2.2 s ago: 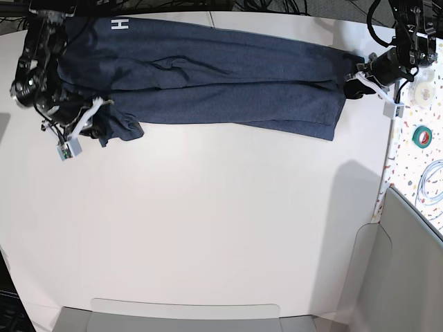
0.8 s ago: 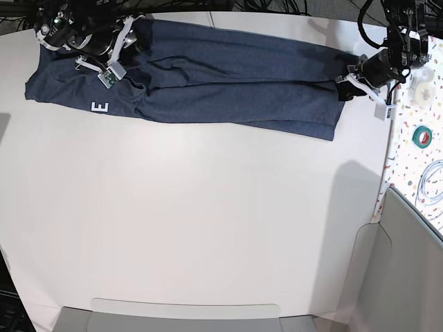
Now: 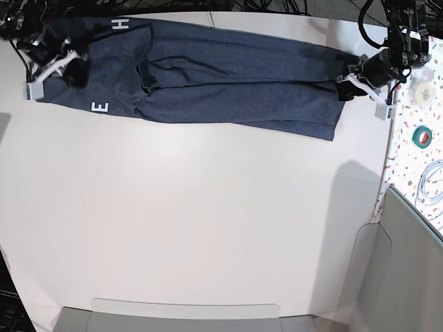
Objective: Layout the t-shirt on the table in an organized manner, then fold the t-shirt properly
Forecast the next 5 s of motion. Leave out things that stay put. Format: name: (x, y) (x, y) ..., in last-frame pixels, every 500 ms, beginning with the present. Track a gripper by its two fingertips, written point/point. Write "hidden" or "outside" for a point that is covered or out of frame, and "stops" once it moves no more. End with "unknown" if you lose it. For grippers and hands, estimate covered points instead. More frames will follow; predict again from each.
navy t-shirt with white lettering: (193, 75) (193, 75) (193, 75) (192, 75) (190, 75) (189, 75) (184, 75) (165, 74) (144, 72) (141, 72) (138, 72)
robot's left gripper: (337, 95)/(336, 95) (369, 98)/(360, 101) (374, 90)/(369, 95) (347, 89)/(341, 92) (334, 89)/(328, 91) (326, 88)/(325, 88) (318, 99)/(318, 99) (259, 80)/(258, 79) (200, 69)/(200, 69) (195, 79)/(195, 78) (184, 70)/(183, 70)
robot's right gripper: (86, 78)/(86, 78) (63, 52)/(63, 52) (63, 58)/(62, 58) (67, 59)/(67, 59) (69, 60)/(69, 60) (69, 60)/(69, 60) (64, 88)/(64, 88) (36, 85)/(36, 85) (15, 69)/(15, 69) (19, 62)/(18, 62) (19, 62)/(19, 62)

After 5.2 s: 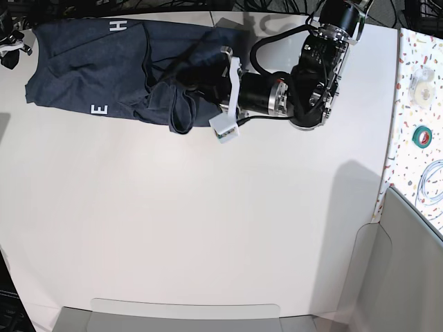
robot's left gripper: (179, 73)/(178, 72) (173, 74)/(170, 65) (176, 88)/(173, 79) (201, 67)/(201, 66) (173, 40)/(173, 39) (155, 54)/(154, 54) (187, 69)/(187, 69) (160, 44)/(160, 43) (159, 61)/(158, 60) (179, 73)/(179, 72) (184, 73)/(183, 73)
robot's right gripper: (19, 62)/(19, 62) (19, 62)/(19, 62) (21, 60)/(21, 60) (21, 60)/(21, 60) (21, 61)/(21, 60) (21, 61)/(21, 60) (21, 62)/(21, 62) (21, 63)/(21, 62) (28, 74)/(21, 71) (39, 73)/(29, 67) (45, 73)/(35, 66)

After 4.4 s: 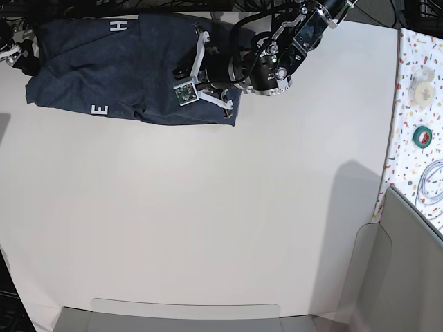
navy t-shirt with white lettering: (138, 68) (138, 68) (139, 68) (140, 68) (154, 70) (188, 77) (215, 80) (226, 84) (228, 88) stops
robot's left gripper: (177, 72)/(177, 71) (183, 74)/(182, 73) (183, 74)/(183, 73) (183, 74)/(183, 73) (271, 96)/(270, 95) (286, 68)/(286, 67) (282, 76)/(282, 76) (277, 85)/(276, 85) stops
robot's right gripper: (40, 70)/(30, 65) (45, 76)/(35, 69) (47, 72)/(39, 63) (67, 77)/(60, 71) (69, 64)/(68, 63) (123, 91)/(121, 92) (206, 91)/(204, 93) (230, 96)/(228, 99) (243, 95)/(241, 100) (259, 93)/(254, 119) (215, 160)/(214, 161)

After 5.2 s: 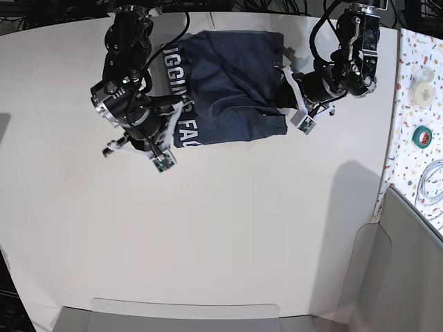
navy t-shirt with white lettering: (227, 88) (226, 88) (225, 88) (224, 89) (224, 89) (224, 89) (222, 89) (219, 90) stops
robot's left gripper: (275, 87)/(275, 87) (274, 93)/(274, 93) (277, 101)/(277, 101) (333, 107)/(333, 107) (284, 54)/(283, 54) (244, 25)/(244, 25) (256, 58)/(256, 58) (244, 96)/(244, 96) (270, 145)/(270, 145) (290, 109)/(290, 108) (289, 105)/(289, 104)
robot's right gripper: (167, 143)/(166, 143) (199, 100)/(199, 100) (247, 96)/(247, 97) (163, 167)/(163, 167) (164, 171)/(164, 171) (186, 167)/(186, 167) (181, 144)/(180, 145) (162, 105)/(162, 105) (125, 94)/(125, 94) (164, 125)/(164, 125) (217, 98)/(217, 98)

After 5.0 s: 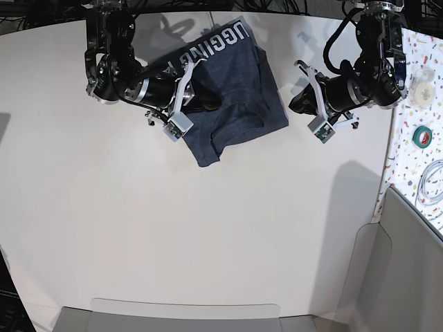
navy t-shirt with white lettering: (218, 90) (210, 99) (54, 131) (16, 117) (11, 110) (17, 107) (22, 106) (24, 107) stops
robot's left gripper: (289, 105)/(289, 104) (295, 105)/(294, 105) (292, 105)/(291, 105) (287, 106)/(287, 106) (287, 105)/(287, 104) (283, 98)/(282, 98) (283, 98)/(283, 97) (284, 98)/(283, 97) (308, 161)/(308, 161) (364, 142)/(363, 142) (403, 65)/(402, 65)
robot's right gripper: (217, 98)/(217, 98) (192, 98)/(192, 98) (45, 114)/(45, 114) (13, 94)/(13, 94) (15, 94)/(15, 94) (18, 97)/(18, 97) (17, 105)/(17, 105) (4, 133)/(4, 133) (41, 175)/(41, 175) (86, 140)/(86, 140) (66, 56)/(65, 56)

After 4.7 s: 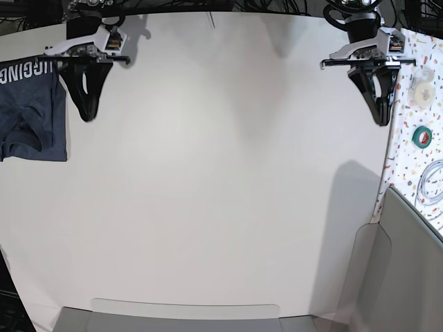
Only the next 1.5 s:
robot's left gripper: (379, 118)/(378, 118) (408, 40)/(407, 41) outside outside
robot's right gripper: (76, 115)/(76, 115) (83, 27)/(82, 27) outside outside

